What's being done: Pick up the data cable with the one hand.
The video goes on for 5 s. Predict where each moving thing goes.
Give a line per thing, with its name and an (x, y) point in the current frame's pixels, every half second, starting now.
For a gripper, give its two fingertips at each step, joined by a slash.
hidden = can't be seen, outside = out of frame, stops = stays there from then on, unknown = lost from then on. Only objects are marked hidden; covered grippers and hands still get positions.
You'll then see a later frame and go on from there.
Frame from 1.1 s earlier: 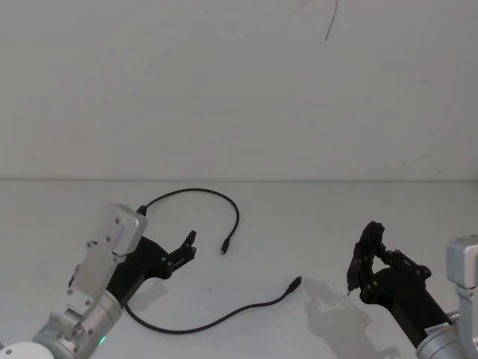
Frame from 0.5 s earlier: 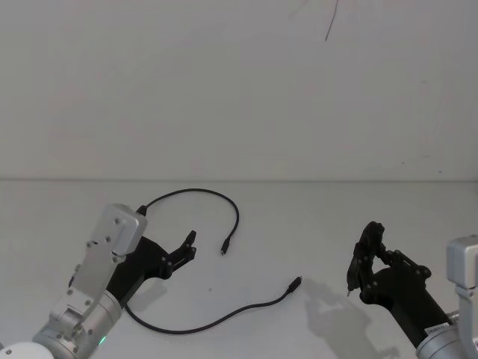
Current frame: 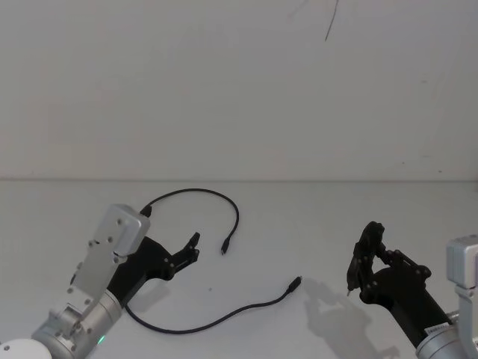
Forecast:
black data cable: (202, 261) (202, 261) (202, 261) (202, 261) (202, 261) (202, 261) (202, 261) (199, 259) (198, 257) (196, 255) (192, 257)
robot's left gripper: (153, 206)/(198, 234) (176, 215)/(215, 251) (199, 246)/(230, 289) (210, 270)/(237, 314) (221, 275)/(247, 318) (233, 282)/(256, 324) (244, 287)/(259, 313) (250, 296)/(254, 303) (252, 296)/(253, 299) (240, 286)/(242, 289) (224, 289)/(225, 292)

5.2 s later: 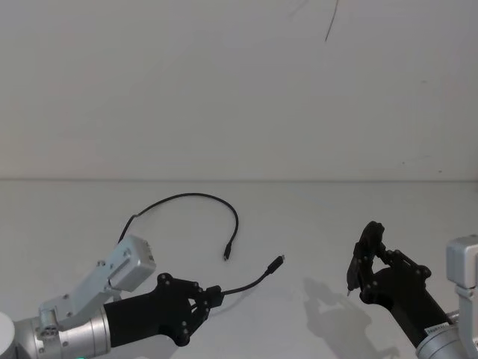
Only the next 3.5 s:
black test pen: (364, 255) (357, 232) (339, 217) (323, 216) (314, 220) stops
robot's right gripper: (360, 249)/(374, 245) (355, 226)/(369, 223) (334, 206)/(348, 202) (320, 209)/(334, 206) (311, 212)/(324, 210) stops

